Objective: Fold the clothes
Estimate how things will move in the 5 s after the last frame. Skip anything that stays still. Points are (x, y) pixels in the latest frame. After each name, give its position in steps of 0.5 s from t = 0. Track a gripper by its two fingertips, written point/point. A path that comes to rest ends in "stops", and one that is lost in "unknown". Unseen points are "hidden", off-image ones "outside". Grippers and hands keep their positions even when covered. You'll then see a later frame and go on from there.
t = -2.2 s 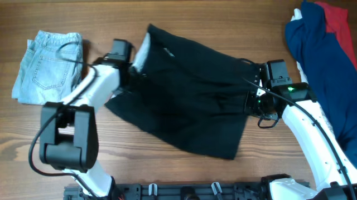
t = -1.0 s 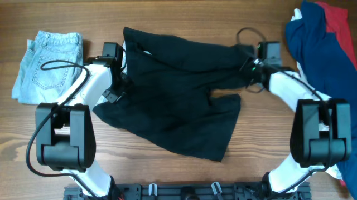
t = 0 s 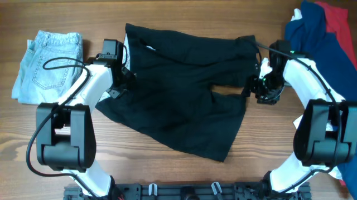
black shorts: (180, 89) (181, 90) (191, 87) (204, 81) stops
robot's left gripper: (123, 86)/(123, 86) (123, 88)/(123, 88) (131, 84)/(131, 84) (136, 81)/(141, 76) (152, 50)/(166, 49) (157, 50)/(168, 51) (158, 46)/(169, 47) (133, 31)/(145, 28) (122, 66)/(139, 61) (125, 103)/(140, 99) (125, 112)/(139, 105)
robot's right gripper: (242, 96)/(257, 102) (234, 102)/(235, 102) (268, 81)/(268, 81) (270, 77)/(280, 81) (285, 70)/(295, 76) (265, 77)/(277, 80) (265, 80)/(276, 83) (265, 84)/(276, 87) (262, 96)/(280, 101) (248, 122)/(263, 127) (247, 122)/(262, 129)

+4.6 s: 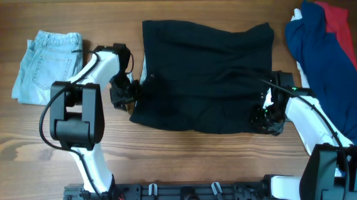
black shorts: (204, 78) (204, 78) (204, 78) (205, 78) (204, 78) (200, 77) (196, 75) (191, 73) (194, 79) (197, 84) (195, 82)
robot's left gripper: (126, 109)/(141, 104) (126, 114)/(139, 107) (133, 125)/(144, 116) (139, 116)/(139, 116) (132, 111)/(132, 111) (130, 114)/(130, 114) (127, 117)/(127, 117) (117, 106)/(117, 106) (116, 111)/(116, 110) (117, 93)/(118, 93) (119, 78)/(119, 78)
robot's right gripper: (247, 124)/(262, 130) (247, 122)/(262, 129) (248, 123)/(262, 130) (249, 127)/(262, 136) (249, 130)/(261, 142) (244, 136)/(254, 148) (248, 131)/(248, 131) (264, 101)/(264, 102) (294, 93)/(294, 93) (280, 60)/(280, 60) (247, 43)/(248, 43)

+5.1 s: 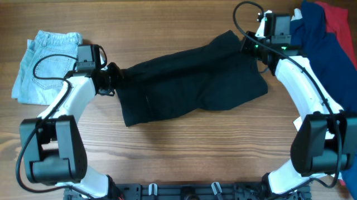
black shorts: (194, 82) (194, 81) (193, 81) (193, 81) (193, 81) (191, 82) (189, 85) (191, 91) (192, 96) stops
robot's left gripper: (118, 78)/(118, 78) (116, 81)/(118, 80) (103, 84)/(122, 69) (115, 84)/(137, 70) (134, 99)/(155, 89) (132, 103)/(155, 93) (128, 100)/(151, 90) (116, 90)/(135, 77) (115, 92)/(135, 80) (114, 96)/(134, 83) (114, 98)/(134, 85)
robot's right gripper: (245, 41)/(245, 41) (239, 32)/(246, 35) (238, 43)/(257, 51) (242, 61)/(264, 68) (242, 73)/(263, 80) (239, 75)/(261, 81) (249, 90)/(250, 90) (256, 107)/(259, 108) (260, 68)/(267, 71) (240, 67)/(243, 68) (226, 66)/(235, 69)

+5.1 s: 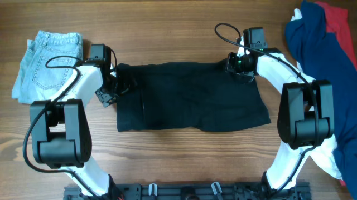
black shorts: (192, 96) (192, 96) (195, 96) (192, 95) (181, 93) (167, 93) (165, 92) (179, 95) (187, 96) (188, 97) (190, 98)
robot's left gripper: (114, 99)/(134, 87) (113, 107)/(135, 94) (132, 97)/(132, 97) (129, 96)/(129, 96) (125, 88)/(125, 87) (123, 79)/(123, 79) (125, 74)/(125, 74) (152, 76)/(152, 76) (176, 82)/(177, 82) (181, 80)/(181, 80) (191, 87)/(191, 87)
robot's right gripper: (225, 66)/(235, 69) (237, 53)/(247, 56) (231, 64)/(242, 67) (213, 77)/(216, 77) (177, 103)/(177, 103) (150, 106)/(150, 106) (151, 109)/(151, 109) (214, 91)/(214, 91) (224, 95)/(224, 95) (225, 105)/(225, 105) (223, 108)/(223, 108)

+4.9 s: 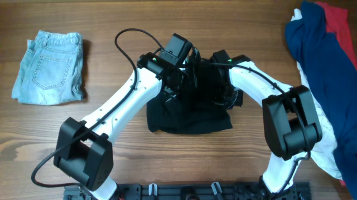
robot's left gripper: (190, 87)/(190, 87) (200, 85)/(201, 85) (203, 91)/(213, 89) (168, 73)/(177, 70) (165, 82)/(175, 80) (162, 90)/(173, 88) (161, 91)/(169, 90) (148, 49)/(163, 46) (152, 58)/(166, 55) (148, 86)/(149, 86) (145, 104)/(145, 104)
robot's right gripper: (223, 108)/(224, 108) (218, 107)/(218, 107) (217, 107)/(217, 107) (233, 92)/(234, 92) (219, 89)/(219, 89) (203, 113)/(204, 113) (207, 116)/(207, 116) (209, 115)/(209, 115) (209, 115)/(209, 115) (211, 108)/(211, 108) (213, 87)/(213, 87)

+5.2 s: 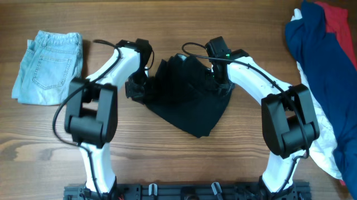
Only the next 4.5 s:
black shorts: (190, 95) (190, 94) (190, 94) (193, 95) (178, 89) (142, 77) (84, 55) (61, 50) (61, 54) (54, 62)
robot's left gripper: (143, 102)/(147, 101) (146, 72)/(170, 70) (157, 66)/(178, 67) (170, 77)/(186, 78) (178, 81)/(178, 81) (121, 62)/(122, 62) (68, 41)/(69, 41) (35, 39)/(35, 39) (34, 44)/(35, 44) (8, 53)/(38, 41)
robot's right gripper: (214, 86)/(214, 86) (217, 85)/(218, 85) (217, 85)/(218, 85) (218, 85)/(218, 85) (221, 84)/(221, 84) (236, 68)/(236, 68) (237, 72)/(237, 72) stops

